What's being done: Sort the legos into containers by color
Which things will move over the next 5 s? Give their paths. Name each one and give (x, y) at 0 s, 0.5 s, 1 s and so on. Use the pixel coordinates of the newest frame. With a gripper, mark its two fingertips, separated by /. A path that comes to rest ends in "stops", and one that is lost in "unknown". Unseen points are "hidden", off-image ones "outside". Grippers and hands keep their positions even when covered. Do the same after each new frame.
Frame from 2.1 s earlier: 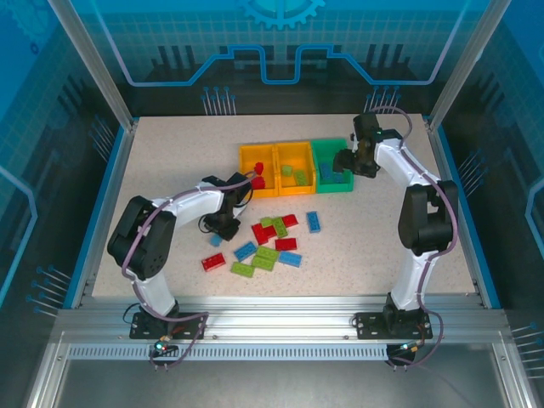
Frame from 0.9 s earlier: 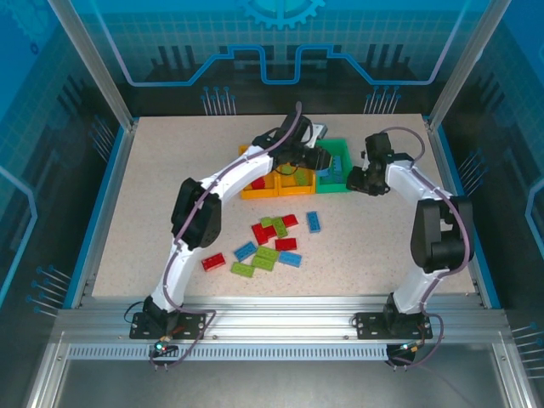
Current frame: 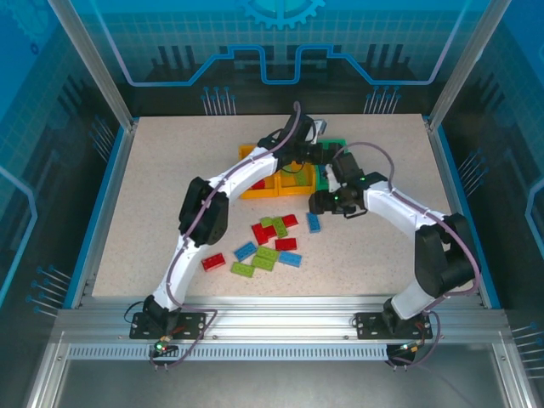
blue lego brick: (313, 222) (313, 222) (318, 199) (324, 177) (327, 168) stops
red lego brick: (213, 262) (213, 262) (213, 262) (213, 262) (213, 262) (213, 262) (213, 262) (213, 262) hidden (262, 171) (262, 173)
robot's left gripper: (317, 156)/(341, 156) (261, 169)/(286, 162) (237, 184)/(263, 178) (208, 213)/(237, 206) (196, 247)/(224, 235) (198, 267)/(226, 253) (204, 267)/(226, 257) (205, 264)/(223, 256) (229, 194)/(247, 188) (249, 165)/(266, 161) (245, 164)/(271, 157)
robot's right gripper: (314, 207)/(334, 207) (305, 226)/(322, 223) (314, 224)/(321, 223) (334, 169)/(341, 169) (330, 169)/(342, 168) (325, 164)/(347, 163) (329, 157)/(353, 157) (335, 173)/(359, 174) (306, 219)/(330, 217) (281, 241)/(308, 238) (275, 244)/(302, 241)

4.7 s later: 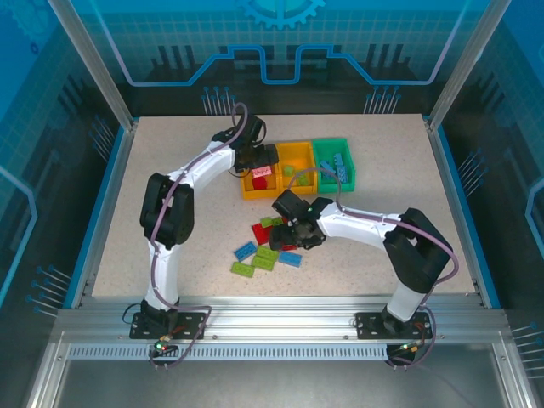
red lego brick: (286, 244) (286, 244) (286, 244) hidden hidden (254, 205) (256, 212) (257, 213) (257, 213) (257, 213) hidden
robot's left gripper: (248, 166)/(271, 160) (242, 162)/(269, 154) (232, 177)/(259, 169) (220, 196)/(248, 188) (211, 224)/(240, 216) (209, 233)/(237, 224) (210, 237)/(238, 228) (227, 218)/(254, 218) (240, 209)/(262, 214) (247, 209)/(262, 212) (247, 214)/(261, 217)
robot's right gripper: (277, 243)/(304, 240) (271, 242)/(298, 239) (278, 244)/(296, 241) (270, 209)/(289, 207) (256, 174)/(273, 171) (248, 169)/(273, 165) (273, 189)/(300, 184) (279, 216)/(305, 213) (303, 209)/(330, 210) (318, 209)/(345, 213) (319, 210)/(347, 214)

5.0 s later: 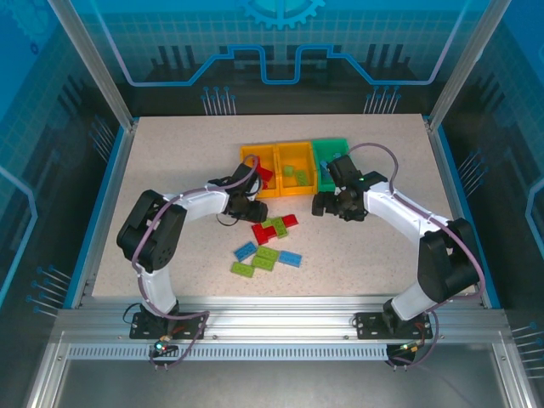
red lego brick: (288, 221) (288, 221) (288, 221) (288, 221) (288, 221) (288, 221) (277, 205) (267, 189) (256, 173) (252, 179) (251, 180)
robot's left gripper: (247, 214)/(261, 217) (249, 212)/(257, 213) (253, 166)/(262, 166) (250, 170)/(264, 170) (243, 169)/(270, 167) (239, 170)/(266, 167) (231, 181)/(257, 178) (216, 200)/(243, 194) (212, 218)/(239, 210) (222, 229)/(248, 227) (228, 236)/(253, 239)
robot's right gripper: (319, 210)/(347, 214) (321, 214)/(348, 217) (299, 226)/(325, 222) (283, 222)/(308, 233) (283, 215)/(302, 230) (283, 217)/(297, 230) (290, 222)/(296, 228) (272, 185)/(281, 187) (248, 160)/(256, 160) (241, 165)/(262, 166) (265, 190)/(287, 182)

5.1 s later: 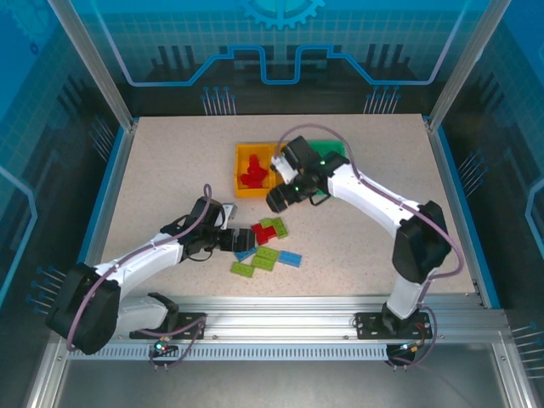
blue lego brick: (290, 258) (290, 258) hidden (295, 232) hidden (332, 166) stops
robot's left gripper: (227, 238)/(252, 240) (221, 240)/(247, 237) (219, 243)/(245, 238) (218, 243)/(245, 239) (219, 243)/(245, 238) (221, 245)/(248, 242) (227, 248)/(253, 249) (228, 250)/(252, 252) (229, 253)/(252, 256) (229, 252)/(246, 253) (232, 249)/(246, 250)
robot's right gripper: (273, 204)/(294, 192) (287, 262)/(296, 240) (290, 270)/(296, 251) (292, 254)/(296, 246) (317, 180)/(325, 178) (325, 159)/(337, 158) (322, 163)/(343, 162) (323, 163)/(344, 162) (322, 164)/(344, 163) stops

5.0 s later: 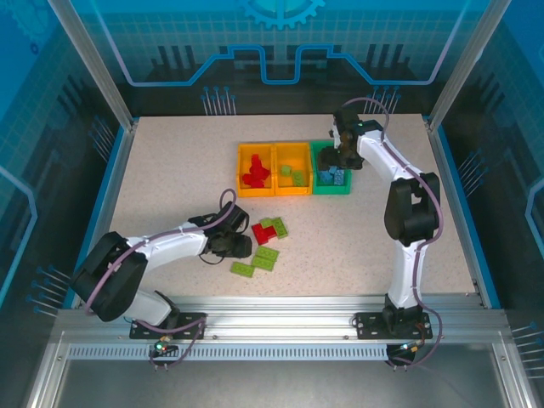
green lego brick: (280, 227) (280, 227) (280, 227) (280, 227) (280, 227) (280, 227) (280, 227) (280, 227) (281, 223) (294, 180) hidden
robot's left gripper: (232, 249)/(246, 250) (235, 249)/(244, 249) (260, 209)/(268, 209) (320, 161)/(327, 161) (324, 158)/(338, 157) (308, 158)/(333, 156) (254, 164)/(281, 156) (232, 189)/(258, 180) (227, 196)/(253, 186) (220, 209)/(247, 200) (221, 220)/(248, 212)
robot's right gripper: (324, 167)/(345, 167) (327, 162)/(349, 162) (346, 170)/(369, 174) (347, 194)/(369, 199) (343, 195)/(365, 201) (310, 211)/(332, 207) (281, 242)/(302, 231) (275, 237)/(292, 228) (281, 232)/(288, 228) (296, 185)/(304, 183) (289, 171)/(307, 167)

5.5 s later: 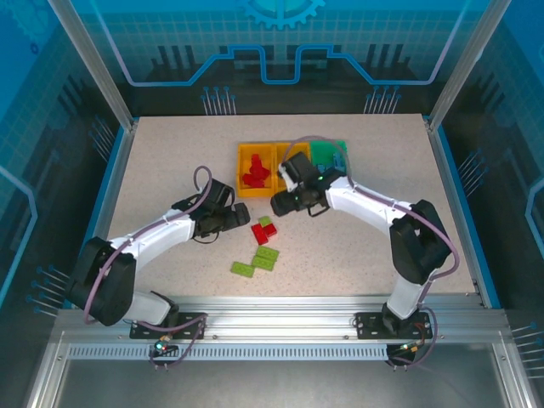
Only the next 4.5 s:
robot's left gripper: (215, 226)/(242, 217) (212, 229)/(239, 219) (211, 231)/(239, 221) (211, 231)/(238, 222) (211, 232)/(238, 223) (210, 234)/(238, 224) (210, 234)/(237, 224) (210, 235)/(237, 225) (210, 236)/(237, 226) (219, 240)/(246, 231)
robot's right gripper: (278, 207)/(297, 200) (264, 236)/(283, 228) (264, 234)/(280, 227) (262, 235)/(279, 227) (257, 237)/(274, 228) (259, 238)/(276, 229) (262, 236)/(279, 227) (265, 236)/(279, 228) (270, 231)/(277, 227) (260, 182)/(268, 179)

